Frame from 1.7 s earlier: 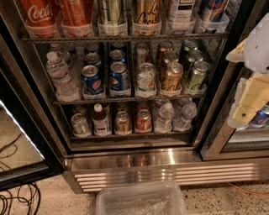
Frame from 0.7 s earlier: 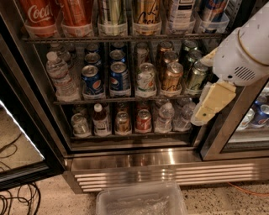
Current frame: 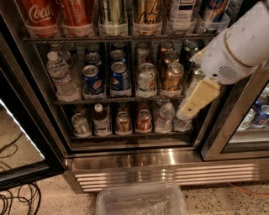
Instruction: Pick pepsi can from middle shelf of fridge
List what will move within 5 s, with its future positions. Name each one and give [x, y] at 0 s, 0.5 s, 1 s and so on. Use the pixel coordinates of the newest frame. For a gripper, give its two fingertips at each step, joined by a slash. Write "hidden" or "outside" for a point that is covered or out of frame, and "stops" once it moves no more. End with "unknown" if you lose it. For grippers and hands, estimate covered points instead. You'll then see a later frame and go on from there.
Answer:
robot gripper: [179, 117]/[192, 58] [150, 106]/[175, 53] [134, 100]/[164, 50] [125, 96]/[157, 48] [107, 96]/[145, 52] [90, 96]/[134, 55] [82, 91]/[131, 51] [72, 97]/[125, 57] [68, 98]/[126, 60] [66, 102]/[126, 67] [68, 111]/[127, 81]

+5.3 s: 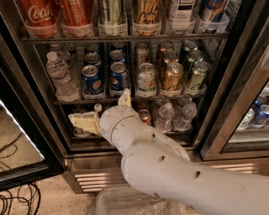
robot gripper: [69, 116]/[127, 89] [66, 115]/[125, 91] [70, 112]/[125, 91] [80, 106]/[126, 90] [87, 102]/[128, 89] [92, 98]/[131, 87] [97, 92]/[134, 82] [99, 88]/[133, 79] [102, 85]/[134, 77] [104, 82]/[133, 74] [107, 79]/[132, 73]

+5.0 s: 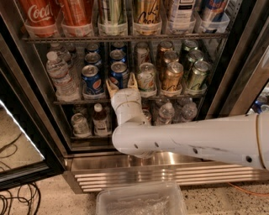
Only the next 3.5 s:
blue Pepsi can: [119, 77] [119, 78] [119, 78] [120, 77] [121, 74] [121, 78] [121, 82] [124, 86]
blue Pepsi can: [118, 65] [118, 65] [118, 65] [118, 66] [118, 67] [118, 74] [119, 77] [119, 77]
blue Pepsi can: [119, 54] [119, 54] [119, 54] [119, 54] [119, 55] [119, 61] [119, 64] [119, 64]
robot gripper: [107, 79]/[132, 73] [107, 80]/[131, 73] [107, 80]/[131, 73] [107, 78]/[131, 72] [107, 73]/[133, 69] [107, 77]/[133, 73] [106, 83]/[134, 79] [110, 88]/[138, 83]

